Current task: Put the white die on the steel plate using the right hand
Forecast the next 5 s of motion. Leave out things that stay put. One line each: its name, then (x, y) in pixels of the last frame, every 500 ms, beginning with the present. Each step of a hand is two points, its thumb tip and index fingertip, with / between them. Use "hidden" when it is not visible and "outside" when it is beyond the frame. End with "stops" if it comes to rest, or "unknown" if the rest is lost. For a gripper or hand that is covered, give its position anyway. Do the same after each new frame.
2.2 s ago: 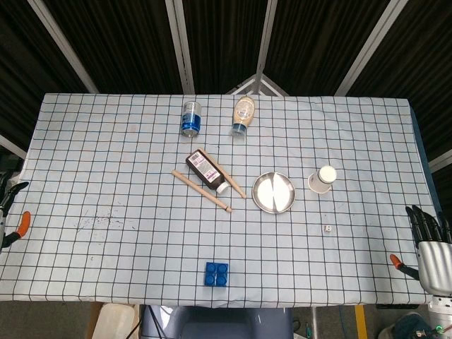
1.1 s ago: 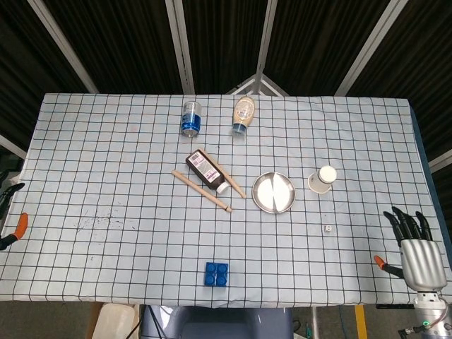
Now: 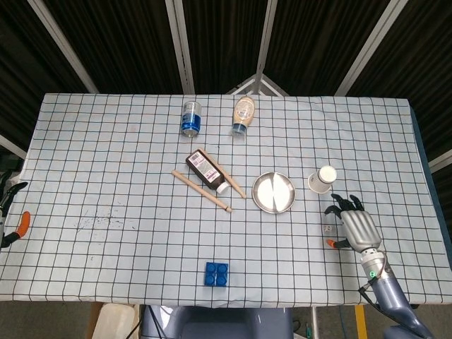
right robot hand: (327, 241)/(326, 213) (326, 240)/(325, 217) (326, 237)/(325, 218) (326, 234)/(326, 218) (328, 233)/(328, 218) (328, 232)/(328, 219) (329, 232)/(329, 222) (329, 232)/(329, 223) (327, 231)/(328, 223) (328, 231)/(328, 224) (327, 227)/(328, 220)

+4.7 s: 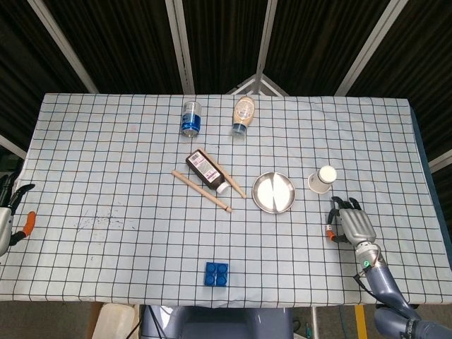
small white die: (328, 227) (327, 221) (312, 207) (297, 204) (285, 198) (278, 196) (275, 198) (276, 201) stops
right robot hand: (328, 231)/(328, 224) (327, 224)/(327, 217) (312, 211)/(313, 203) (297, 208)/(297, 200) (285, 202)/(285, 194) (279, 200)/(278, 192) (276, 201)/(273, 187) (281, 200)/(274, 164) (319, 189)/(316, 150) (321, 193)/(319, 160) (323, 187)/(323, 164)

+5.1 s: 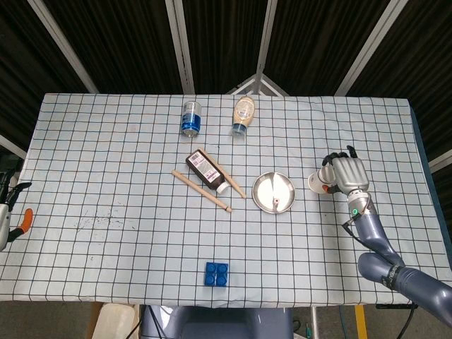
white paper cup: (322, 179) (324, 181) (321, 181) (309, 185) (291, 191) (279, 190) (277, 187) (282, 188) (279, 192) (279, 188) (285, 189)
right robot hand: (323, 186)/(323, 165) (326, 185)/(325, 166) (323, 186)/(323, 167) (312, 190)/(309, 171) (293, 197)/(289, 177) (281, 196)/(277, 177) (279, 192)/(274, 174) (283, 194)/(279, 175) (279, 200)/(273, 182) (280, 195)/(275, 177) (285, 196)/(281, 178)

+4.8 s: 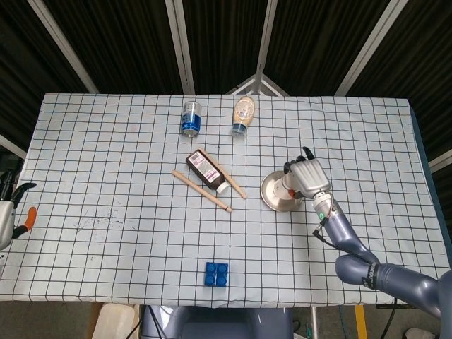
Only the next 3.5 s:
white paper cup: (287, 186) (281, 194) (279, 189) (293, 181) (326, 175) (326, 181) stops
right robot hand: (290, 191)/(286, 173) (278, 203)/(273, 184) (280, 195)/(275, 177) (295, 188)/(290, 168) (326, 180)/(324, 161) (326, 185)/(324, 167) (339, 193)/(338, 158) (349, 200)/(348, 151)

